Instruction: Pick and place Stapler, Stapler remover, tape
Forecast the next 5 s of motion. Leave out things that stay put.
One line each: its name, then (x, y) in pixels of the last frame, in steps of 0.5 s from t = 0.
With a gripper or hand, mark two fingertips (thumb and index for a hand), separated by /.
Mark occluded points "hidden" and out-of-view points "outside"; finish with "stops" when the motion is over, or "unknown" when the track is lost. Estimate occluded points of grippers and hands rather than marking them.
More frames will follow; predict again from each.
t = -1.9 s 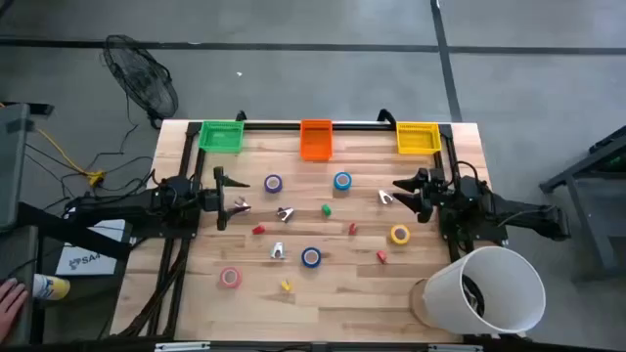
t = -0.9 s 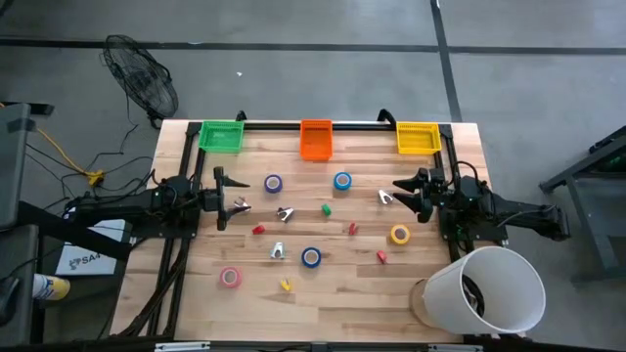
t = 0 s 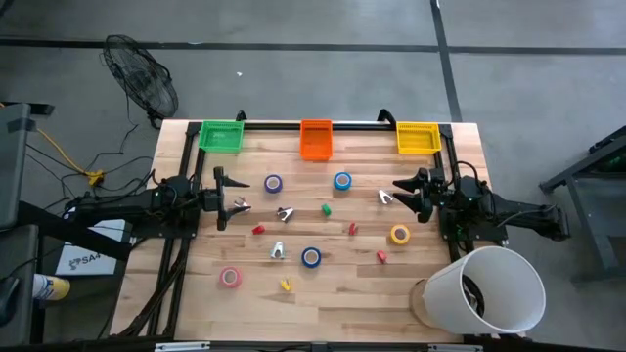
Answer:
robot's right gripper: (392, 193)/(392, 183) (392, 193)/(392, 183) (392, 193)/(392, 183) (392, 193)/(392, 183) (393, 190)/(392, 183) (392, 183)/(397, 178) (366, 180)/(375, 174) (363, 173)/(375, 171) (377, 178)/(391, 171) (376, 186)/(388, 178) (378, 189)/(393, 180)

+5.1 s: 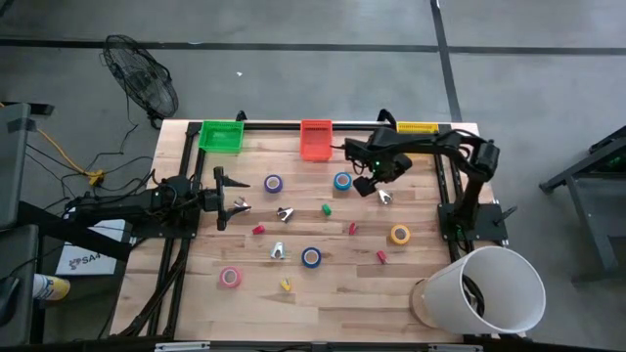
hand on the right: outside outside outside outside outside outside outside (392, 350)/(409, 339) (395, 348)/(413, 329) (398, 344)/(414, 327) (402, 340)/(415, 325)
robot's right gripper: (376, 191)/(392, 181) (377, 203)/(393, 193) (379, 207)/(393, 198) (380, 205)/(390, 200) (381, 204)/(388, 200) (381, 203)/(386, 200) (386, 181)/(392, 179) (391, 151)/(397, 152) (401, 141)/(407, 144) (405, 138)/(414, 144) (403, 133)/(414, 142)

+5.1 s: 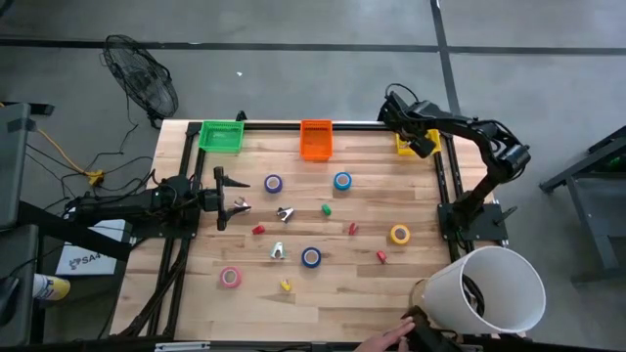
yellow tape roll: (400, 235) (400, 235) (400, 235) (400, 235) (400, 235) (400, 235) (399, 235) (392, 231) (381, 217) hidden (318, 144)
hand on the right: (403, 339)/(415, 325) (391, 350)/(410, 330) outside outside outside outside outside outside outside outside outside
robot's right gripper: (402, 132)/(413, 141) (383, 140)/(397, 143) (370, 174)/(384, 171) (387, 202)/(400, 194) (396, 227)/(410, 221) (386, 237)/(401, 234) (382, 238)/(396, 236) (386, 234)/(388, 233) (364, 215)/(365, 214) (333, 166)/(334, 165) (310, 148)/(311, 147)

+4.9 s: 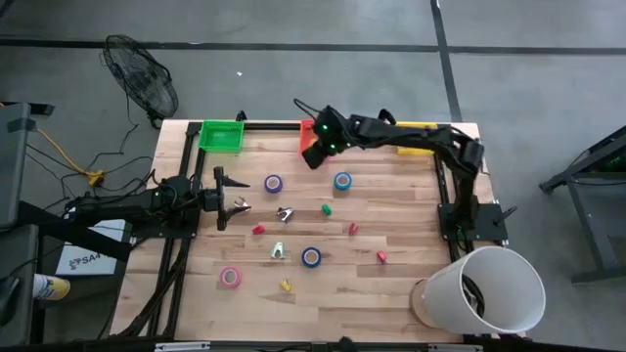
light blue tape roll: (342, 181) (342, 181) (342, 181) (342, 181) (342, 181) (342, 181) (343, 182) (343, 183) (333, 170) hidden hidden
hand on the right: outside (323, 349)/(345, 330) (323, 350)/(343, 333) (326, 350)/(342, 345) outside outside outside outside outside outside (307, 350)/(321, 349)
robot's right gripper: (311, 150)/(312, 149) (313, 142)/(315, 141) (314, 142)/(318, 141) (319, 147)/(324, 145) (339, 167)/(349, 161) (345, 182)/(355, 177) (351, 182)/(356, 180) (351, 182)/(352, 182) (337, 166)/(339, 165) (328, 136)/(330, 135) (324, 142)/(325, 141)

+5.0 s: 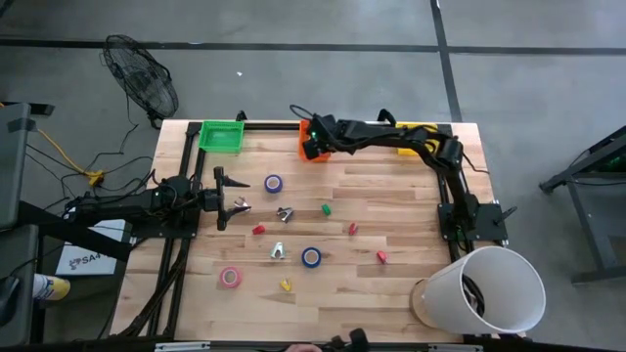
robot's right gripper: (324, 142)/(325, 141) (320, 146)/(322, 146) (316, 149)/(323, 147) (314, 146)/(322, 141) (314, 169)/(321, 163) (326, 185)/(333, 179) (356, 214)/(359, 205) (379, 249)/(385, 242) (378, 257)/(388, 251) (376, 264)/(387, 258) (379, 265)/(389, 260)

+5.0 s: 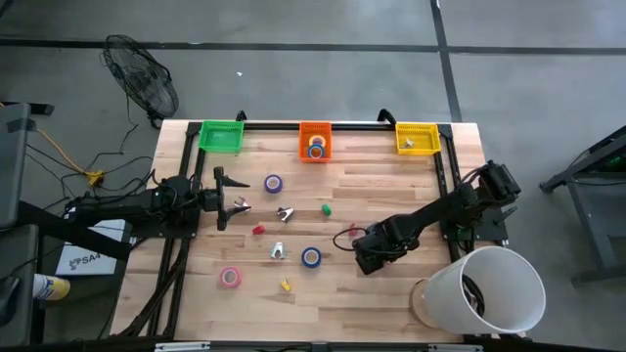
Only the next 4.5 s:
red mini stapler: hidden hidden hidden (351, 263) (340, 252) (326, 237) (317, 222) (311, 205) (308, 196) (308, 194)
robot's left gripper: (251, 189)/(251, 208) (251, 189)/(251, 208) (251, 189)/(251, 208) (251, 189)/(251, 208) (250, 188)/(251, 206) (243, 173)/(245, 192) (252, 179)/(251, 193) (278, 183)/(275, 200) (308, 187)/(304, 204) (310, 186)/(307, 201)
robot's right gripper: (379, 265)/(389, 260) (381, 264)/(386, 261) (380, 264)/(383, 262) (357, 270)/(359, 267) (344, 259)/(345, 256) (326, 246)/(327, 243) (311, 223)/(312, 220) (305, 205)/(306, 201) (305, 202)/(305, 198) (304, 199)/(305, 195)

